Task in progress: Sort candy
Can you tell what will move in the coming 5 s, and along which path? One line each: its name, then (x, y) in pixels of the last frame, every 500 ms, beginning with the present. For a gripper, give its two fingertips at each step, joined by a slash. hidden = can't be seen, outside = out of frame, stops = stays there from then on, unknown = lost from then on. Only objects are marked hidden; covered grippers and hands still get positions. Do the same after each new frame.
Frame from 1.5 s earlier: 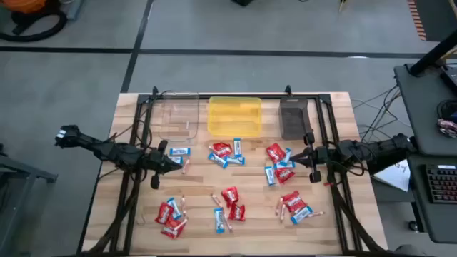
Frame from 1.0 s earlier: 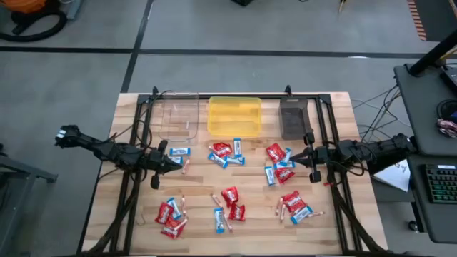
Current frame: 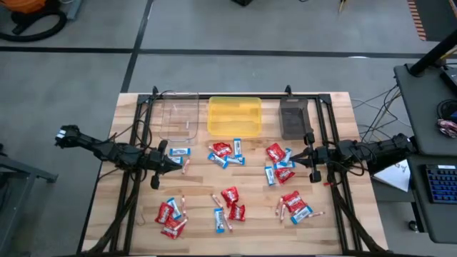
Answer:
robot's left gripper: (182, 168)/(182, 168) (183, 165)/(183, 165) (175, 150)/(175, 150) (186, 149)/(186, 149) (192, 152)/(192, 152) (194, 146)/(194, 146) (192, 144)/(192, 144) (194, 146)/(194, 146) stops
robot's right gripper: (287, 161)/(287, 161) (287, 161)/(287, 161) (290, 152)/(290, 152) (288, 149)/(288, 149) (284, 159)/(284, 159) (294, 159)/(295, 158) (288, 161)/(296, 158) (284, 160)/(292, 157) (286, 159)/(288, 158) (285, 157)/(285, 157) (284, 148)/(284, 148)

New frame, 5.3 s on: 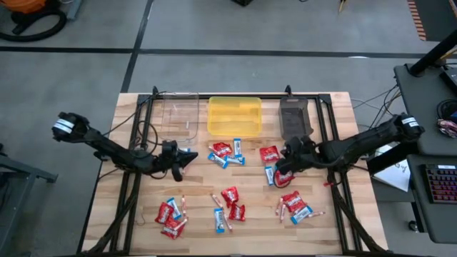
blue wrapped candy bar: (283, 153) (283, 153) (283, 153) (279, 152) (272, 150) (265, 148) (257, 135) (248, 120) hidden hidden hidden
robot's left gripper: (198, 155)/(198, 155) (206, 162)/(206, 162) (205, 158)/(205, 158) (200, 147)/(200, 147) (202, 148)/(202, 148) stops
robot's right gripper: (281, 152)/(281, 152) (283, 150)/(283, 150) (284, 153)/(292, 151) (285, 155)/(291, 153) (287, 156)/(288, 155) (268, 153)/(268, 153) (251, 137)/(251, 136) (250, 122)/(250, 121) (247, 112)/(247, 111) (249, 111)/(249, 110) (245, 108)/(246, 107)

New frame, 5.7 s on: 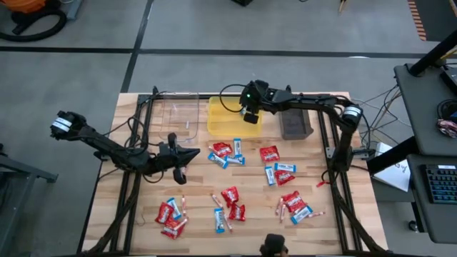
robot's left gripper: (200, 151)/(200, 151) (206, 162)/(206, 162) (187, 174)/(187, 174) (186, 166)/(191, 171) (182, 162)/(187, 167) (186, 166)/(190, 169) (189, 168)/(189, 169) (191, 179)/(191, 179) (185, 152)/(185, 152) (180, 122)/(180, 122) (178, 108)/(178, 108)
robot's right gripper: (248, 104)/(250, 99) (246, 132)/(247, 129) (249, 153)/(250, 149) (249, 157)/(251, 149) (249, 157)/(251, 149) (250, 157)/(252, 150) (249, 164)/(251, 156) (251, 169)/(252, 164) stops

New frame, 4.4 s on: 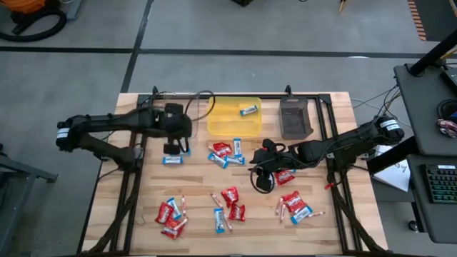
robot's left gripper: (182, 127)/(182, 127) (179, 109)/(179, 110) (181, 106)/(181, 107) (180, 106)/(180, 106) (182, 107)/(182, 107) (183, 107)/(183, 107) (184, 103)/(184, 103) (183, 101)/(184, 105) (179, 101)/(180, 105) (190, 106)/(192, 108) (195, 138)/(196, 141)

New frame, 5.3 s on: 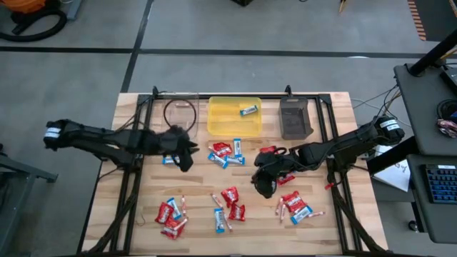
robot's left gripper: (198, 146)/(200, 149) (208, 153)/(209, 157) (201, 152)/(202, 155) stops
robot's right gripper: (252, 183)/(253, 181) (272, 181)/(273, 180) (272, 177)/(273, 176) (270, 178)/(273, 176) (266, 179)/(271, 174) (262, 177)/(263, 177) (246, 168)/(246, 167) (243, 127)/(243, 126) (245, 118)/(245, 117) (247, 120)/(247, 119) (247, 121)/(247, 119)

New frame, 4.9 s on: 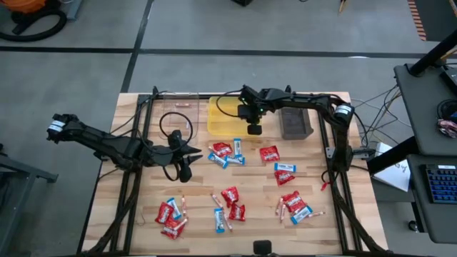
robot's left gripper: (201, 151)/(202, 155) (201, 151)/(202, 155) (201, 151)/(202, 155) (202, 151)/(203, 155) (202, 154)/(203, 158) (203, 155)/(204, 159) (203, 155)/(204, 159) (205, 157)/(206, 160) (206, 156)/(207, 159) (207, 156)/(208, 160) (212, 159)/(214, 163)
robot's right gripper: (247, 120)/(247, 119) (247, 122)/(247, 119) (247, 120)/(247, 117) (254, 146)/(256, 141) (266, 164)/(269, 157) (273, 157)/(278, 153) (277, 154)/(282, 151) (275, 154)/(281, 151) (272, 154)/(278, 151) (272, 153)/(274, 152) (271, 154)/(271, 154)

